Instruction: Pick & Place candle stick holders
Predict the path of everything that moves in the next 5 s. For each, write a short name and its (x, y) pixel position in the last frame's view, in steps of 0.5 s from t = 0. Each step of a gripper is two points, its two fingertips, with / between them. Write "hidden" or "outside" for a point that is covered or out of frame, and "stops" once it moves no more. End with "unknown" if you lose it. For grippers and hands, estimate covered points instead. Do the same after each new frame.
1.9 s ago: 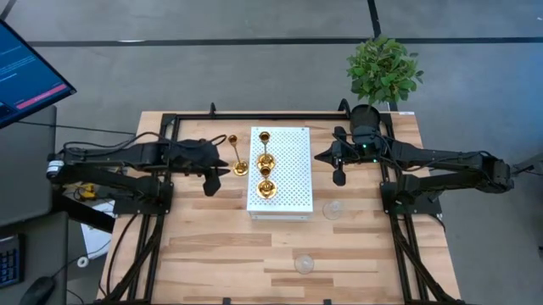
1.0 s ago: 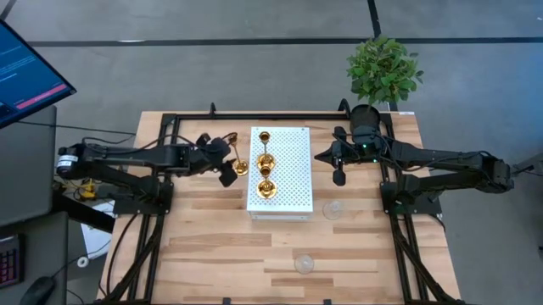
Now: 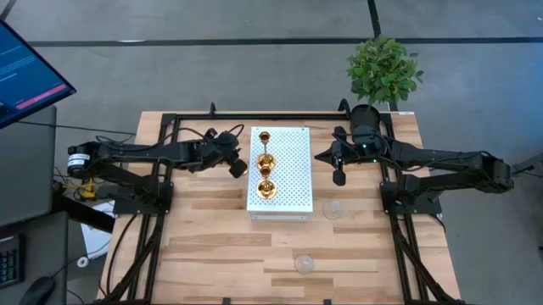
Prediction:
tall gold candlestick holder: (238, 158) (230, 146) (221, 131) (243, 113) (257, 114) (260, 120) (261, 123) stops
robot's left gripper: (237, 145)/(240, 149) (235, 143)/(235, 144) (221, 127)/(221, 127) (244, 103)/(244, 104) (258, 107)/(258, 108) (262, 111)/(263, 112) (263, 114)/(263, 115) (264, 114)/(265, 115) (266, 116)/(267, 117) (264, 114)/(266, 117) (262, 110)/(265, 116)

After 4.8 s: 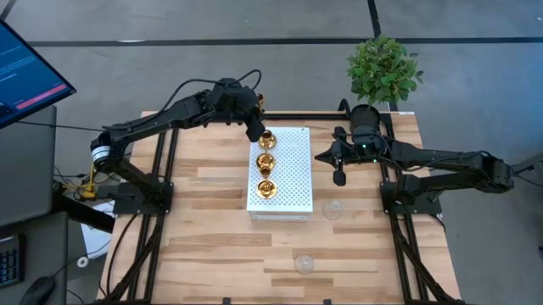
robot's left gripper: (263, 112)/(266, 117) (261, 109)/(263, 114) (255, 108)/(257, 114) (252, 123)/(252, 124) (254, 181)/(254, 181) (229, 185)/(229, 185) (221, 192)/(221, 192) (226, 195)/(226, 196) stops
robot's right gripper: (314, 158)/(314, 158) (315, 158)/(315, 158) (315, 158)/(315, 158) (315, 158)/(315, 158) (314, 158)/(314, 158) (315, 159)/(315, 159) (316, 159)/(316, 159) (322, 166)/(322, 166) (334, 186)/(334, 186) (336, 201)/(336, 201) (334, 209)/(334, 209)

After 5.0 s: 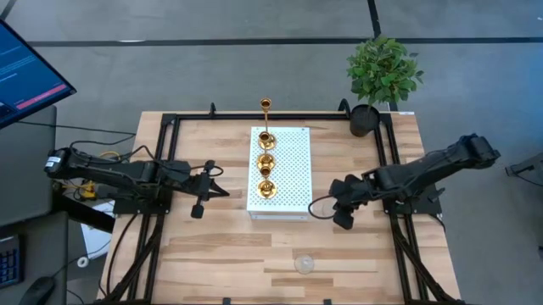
clear glass candlestick holder: (333, 209) (333, 209) (333, 209) (334, 209) (338, 193) (337, 173) (317, 163) (301, 158) hidden hidden hidden
robot's right gripper: (334, 209)/(334, 209) (334, 212)/(336, 206) (339, 204)/(340, 202) (342, 199)/(342, 198) (342, 184)/(342, 184) (337, 160)/(337, 160) (315, 155)/(315, 155) (298, 152)/(298, 151) (295, 150)/(295, 149) (295, 151)/(295, 149) (295, 148)/(294, 144)

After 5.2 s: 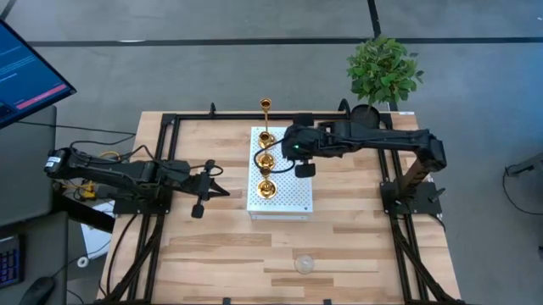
robot's right gripper: (291, 147)/(291, 143) (299, 162)/(298, 159) (310, 194)/(310, 194) (308, 227)/(308, 227) (303, 238)/(303, 238) (302, 232)/(302, 232) (305, 242)/(305, 242) (312, 263)/(312, 263) (319, 272)/(319, 272) (314, 274)/(315, 271) (300, 276)/(302, 271)

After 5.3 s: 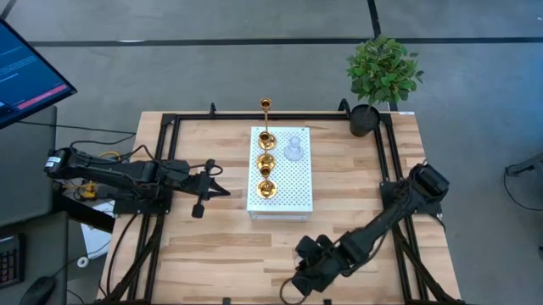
robot's right gripper: (298, 270)/(300, 266) (301, 270)/(304, 265) (315, 258)/(317, 253) (312, 257)/(317, 250) (310, 259)/(314, 252) (310, 264)/(314, 257) (309, 262)/(313, 256) (310, 263)/(313, 257) (310, 264)/(314, 258) (308, 268)/(311, 262) (311, 267)/(311, 266)

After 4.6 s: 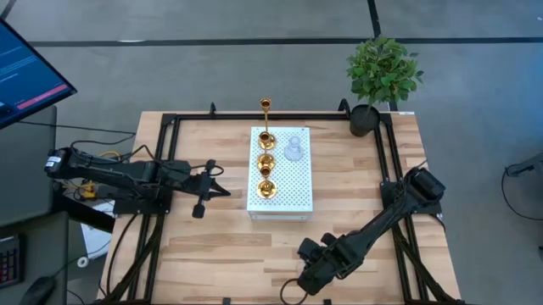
robot's right gripper: (309, 266)/(311, 263) (309, 266)/(310, 265) (303, 257)/(304, 256) (297, 223)/(297, 222) (294, 183)/(294, 182) (295, 176)/(295, 175) stops

